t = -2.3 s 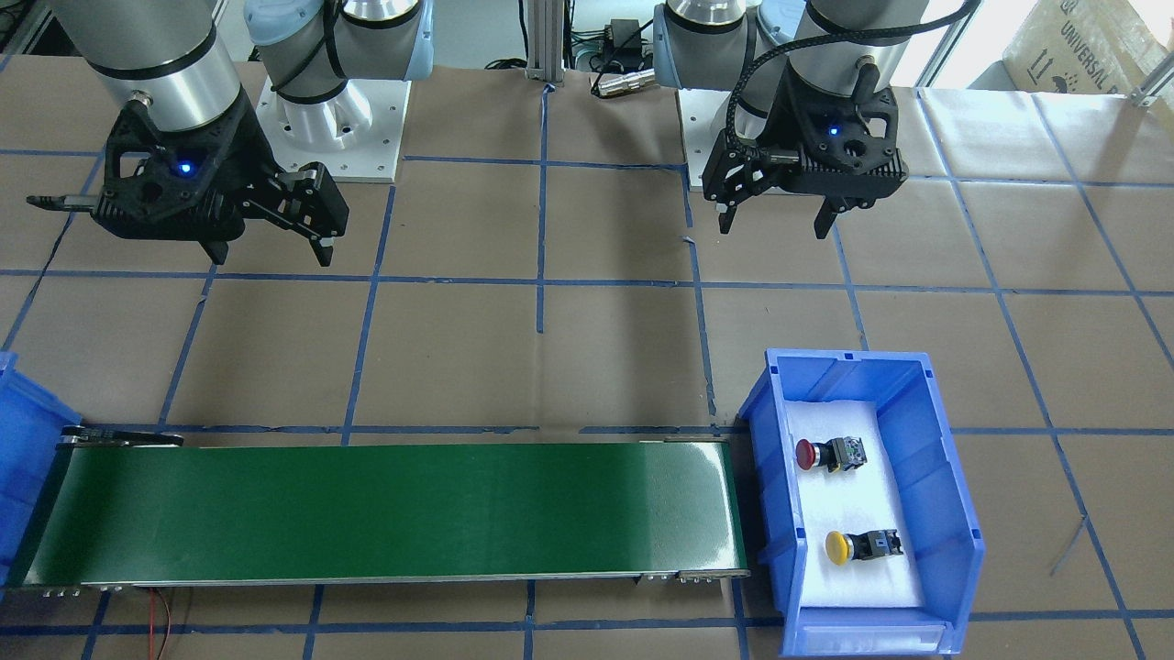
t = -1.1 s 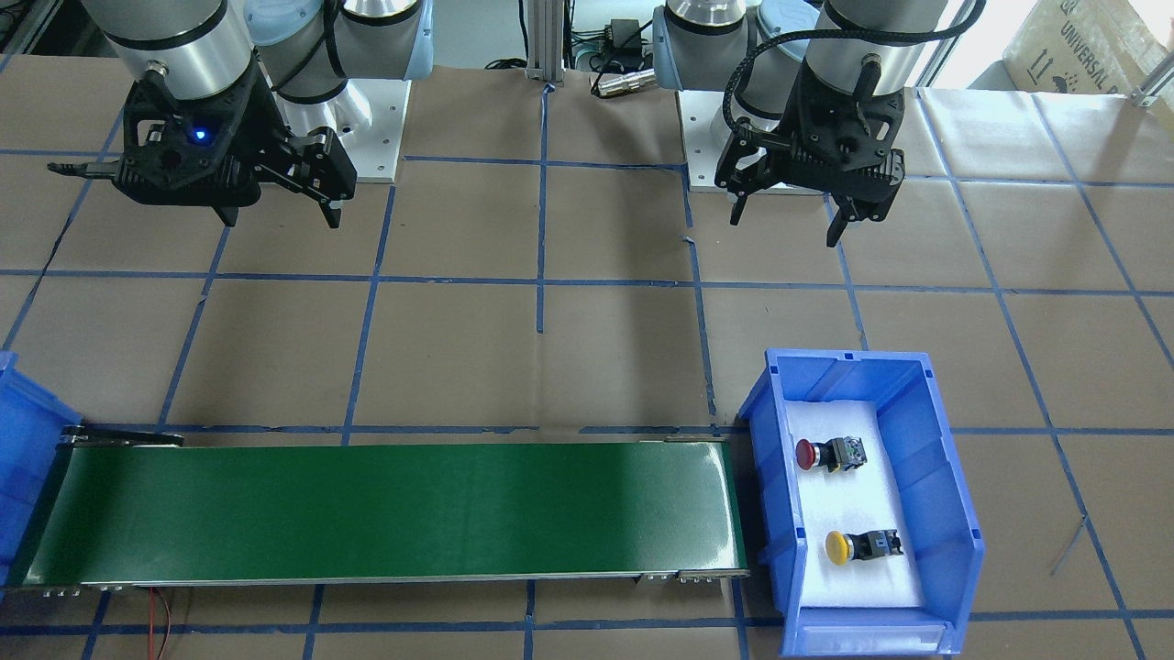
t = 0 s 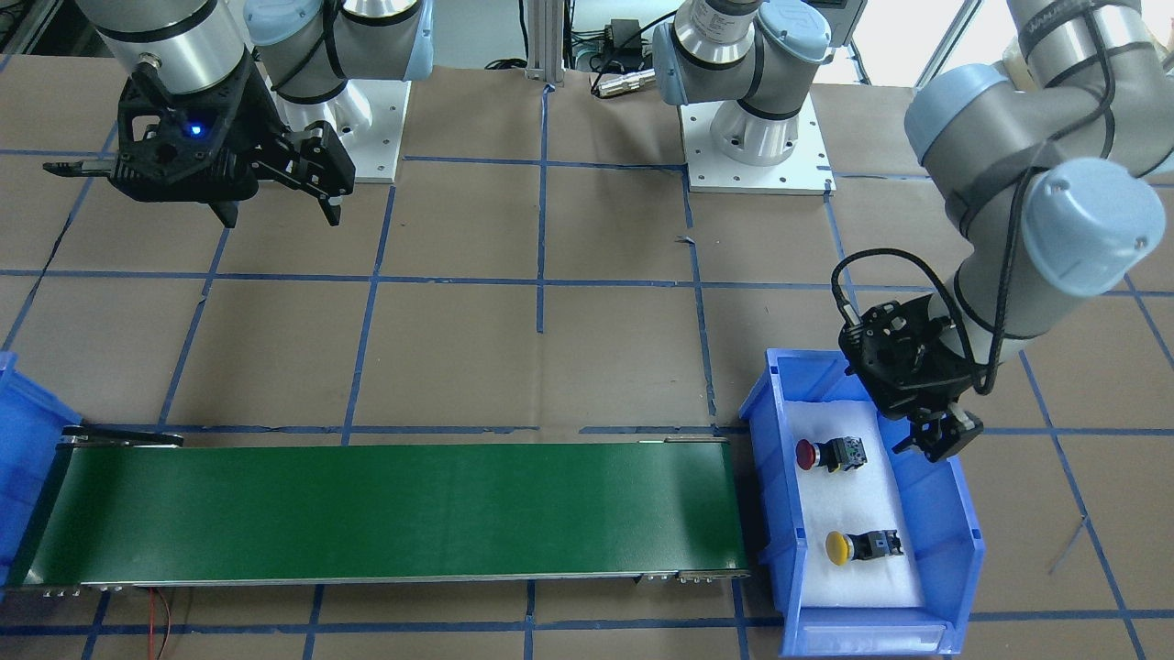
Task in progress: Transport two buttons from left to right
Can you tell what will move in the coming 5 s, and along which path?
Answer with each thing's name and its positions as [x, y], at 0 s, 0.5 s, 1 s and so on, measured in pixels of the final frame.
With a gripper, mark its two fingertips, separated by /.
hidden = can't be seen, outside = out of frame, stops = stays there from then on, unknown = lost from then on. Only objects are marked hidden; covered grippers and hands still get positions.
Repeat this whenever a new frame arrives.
red push button: [831, 453] [831, 453] [831, 453] [831, 453] [832, 453] [847, 446] [802, 434] [721, 451] [648, 476] [648, 489] [637, 490]
robot's left gripper: [871, 469]/[841, 397] [847, 503]/[830, 432] [842, 489]/[829, 420] [829, 483]/[820, 420] [836, 479]/[831, 449] [854, 472]/[847, 441] [823, 449]/[812, 416] [689, 465]/[683, 432] [657, 486]/[651, 455] [657, 500]/[651, 468] [679, 516]/[662, 448]

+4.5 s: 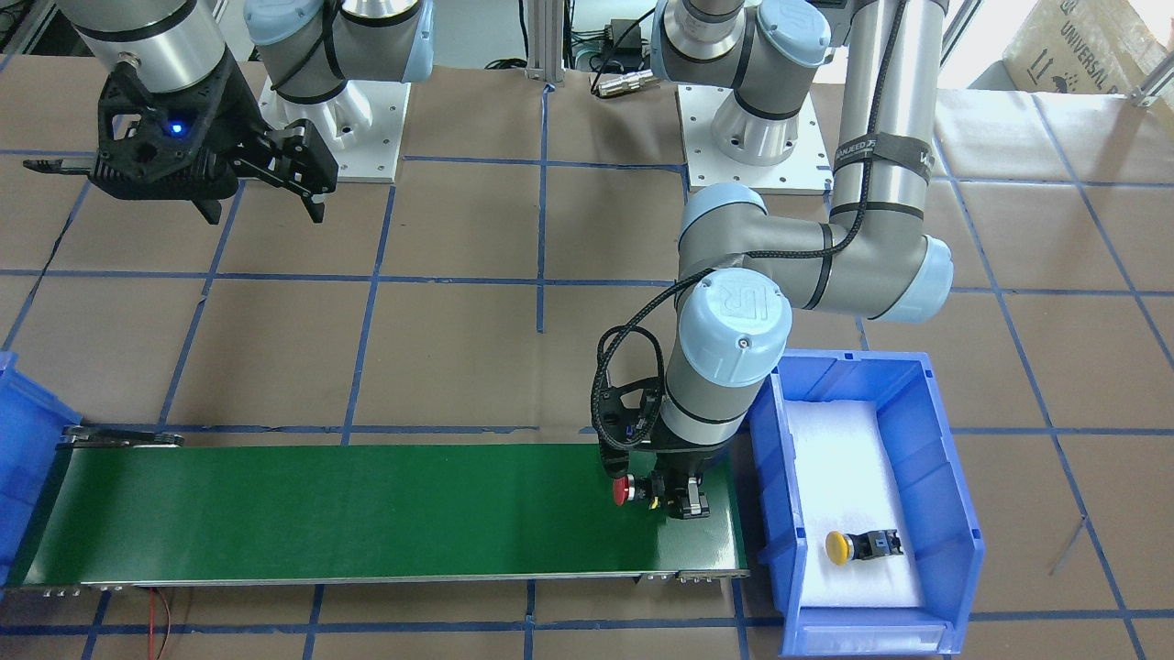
red push button: [648, 490] [637, 490] [626, 491] [616, 491] [603, 491] [592, 492] [581, 493] [569, 493] [558, 493] [547, 493] [535, 493]
yellow push button: [864, 544] [864, 544] [864, 544] [864, 544] [864, 544] [864, 544] [864, 542] [858, 503] [853, 465] [848, 427] [782, 454]
robot's left gripper: [657, 500]/[651, 468] [681, 517]/[664, 446] [831, 512]/[788, 437] [893, 525]/[856, 451] [863, 550]/[839, 477] [859, 563]/[836, 490] [859, 567]/[836, 495] [851, 567]/[831, 501] [845, 545]/[837, 517] [836, 448]/[828, 421] [721, 457]/[716, 430]

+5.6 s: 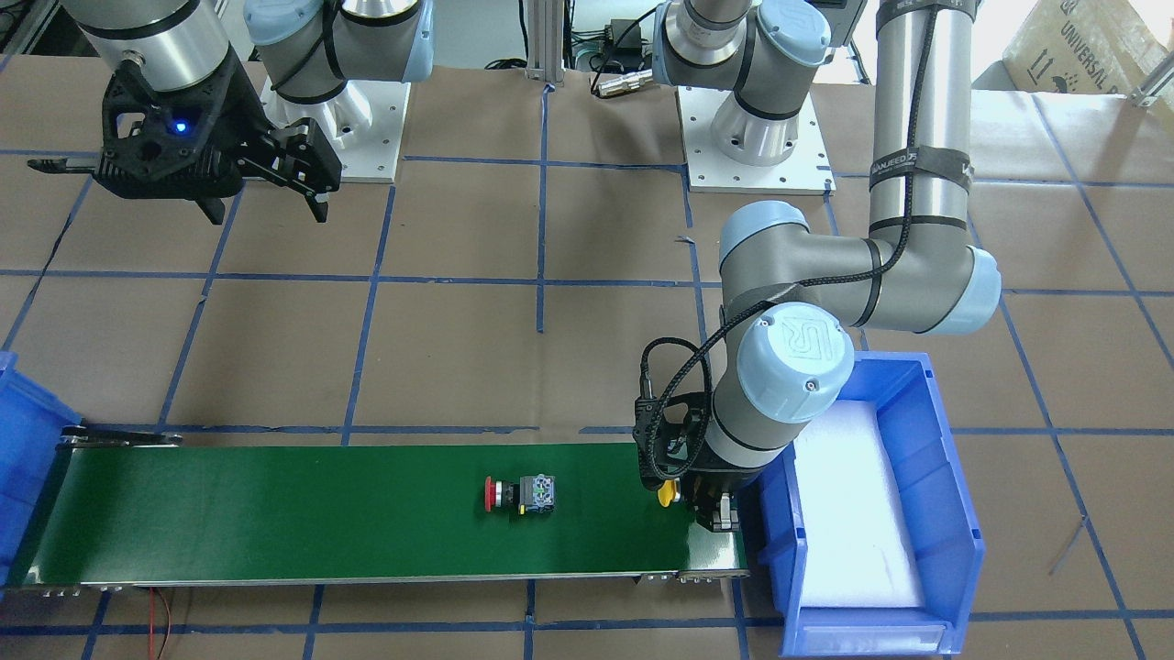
red push button: [519, 493] [507, 494] [495, 495] [482, 495] [470, 495] [458, 495] [446, 495] [434, 495] [423, 496] [411, 497] [397, 497]
yellow push button: [693, 493] [684, 494] [675, 495] [664, 495] [653, 496] [641, 497] [628, 497] [617, 497] [606, 497] [595, 497] [582, 497]
robot's left gripper: [681, 502]/[678, 476] [677, 508]/[674, 480] [700, 452]/[685, 378] [751, 309]/[701, 242] [794, 267]/[707, 234] stops

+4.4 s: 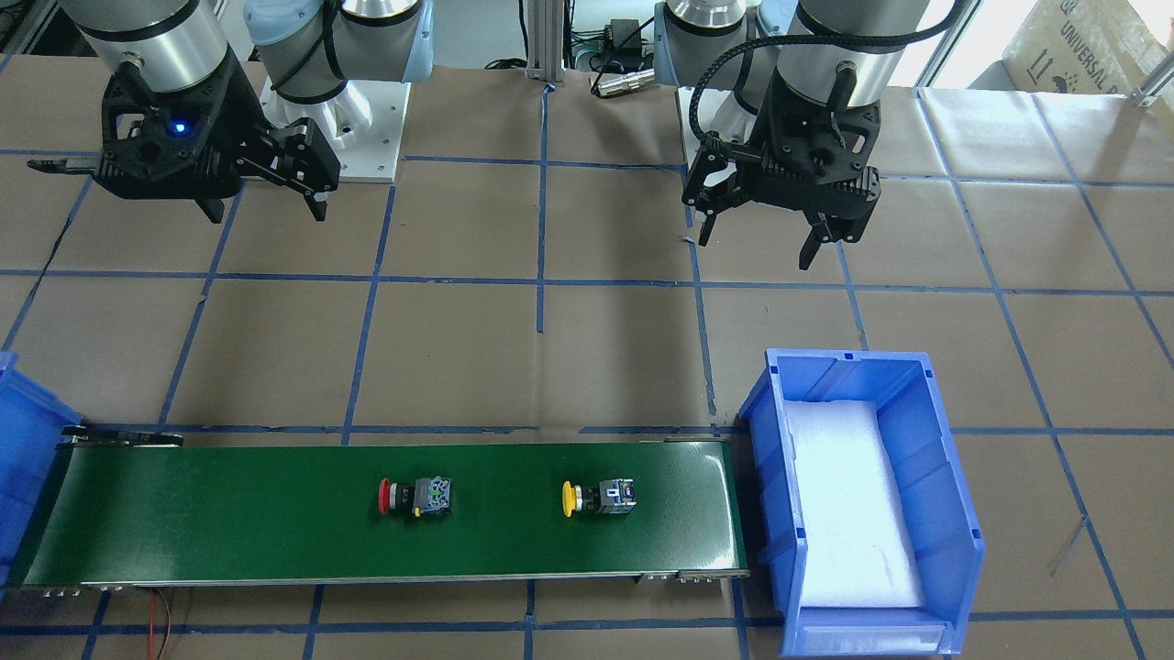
red push button: [415, 497] [401, 497] [387, 497] [375, 497] [363, 497] [351, 497] [339, 497] [328, 497] [316, 497] [305, 497] [294, 498]
yellow push button: [598, 497] [585, 497] [572, 497] [560, 497] [548, 498] [536, 498] [525, 499] [513, 499] [501, 499] [490, 499] [479, 500]
robot's right gripper: [319, 206]/[223, 206] [321, 206]/[225, 206] [323, 203]/[228, 203] [322, 205]/[226, 208] [315, 238]/[218, 264] [302, 293]/[230, 354] [291, 344]/[255, 419] [312, 402]/[295, 479] [321, 425]/[309, 500] [330, 440]/[315, 514] [328, 438]/[313, 509]

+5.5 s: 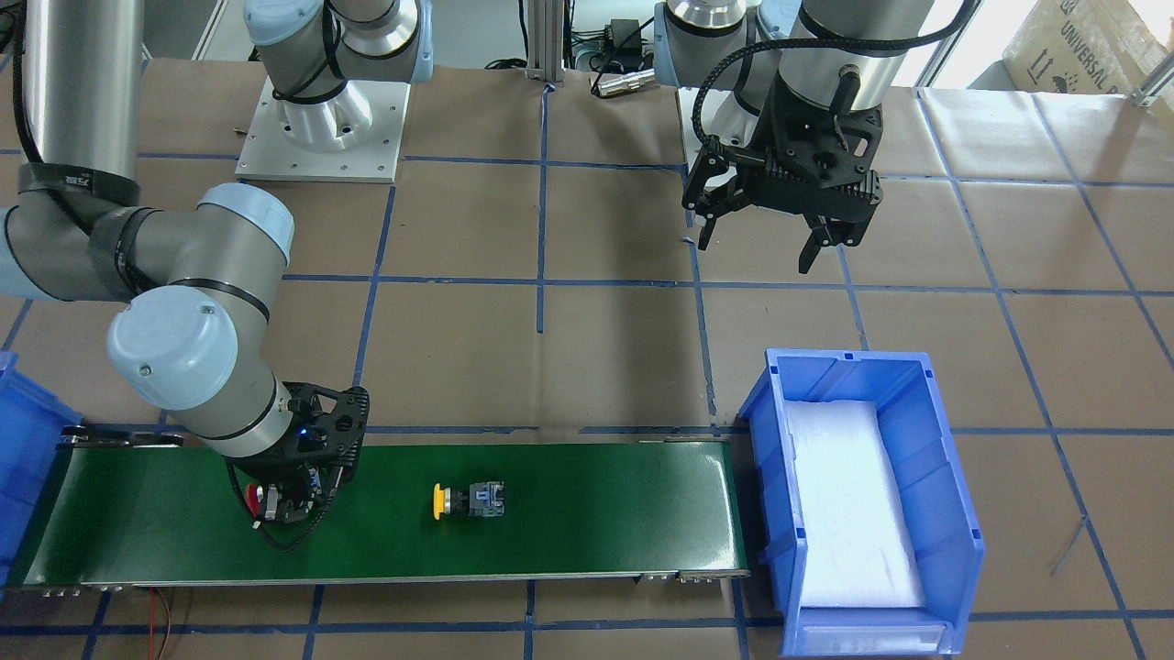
red push button: [282, 499] [198, 528] hidden hidden hidden hidden hidden hidden hidden hidden hidden
yellow push button: [468, 500] [456, 500] [445, 500] [433, 500] [422, 500] [410, 501] [397, 502] [386, 502] [376, 502] [365, 502] [354, 502]
robot's right gripper: [320, 462]/[311, 496] [265, 490]/[251, 527] [8, 514]/outside outside outside outside outside outside outside [221, 382]/[180, 464] [303, 400]/[276, 479]

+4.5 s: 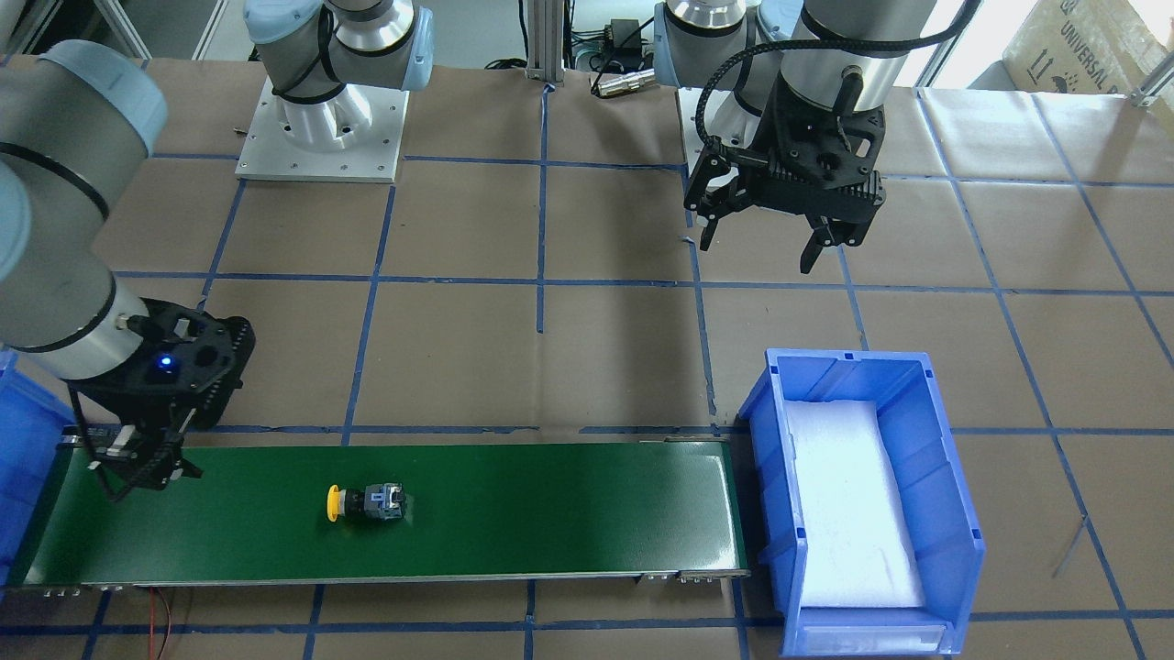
yellow push button: [365, 502] [354, 502] [343, 502] [331, 502] [320, 502] [310, 500] hidden hidden hidden hidden hidden
robot's right gripper: [225, 382]/[185, 464] [305, 401]/[278, 480] [333, 429]/[324, 505] [335, 443]/[331, 518] [330, 447]/[326, 522] [320, 471]/[317, 507] [293, 489]/[288, 518] [118, 495]/[100, 528] outside outside outside

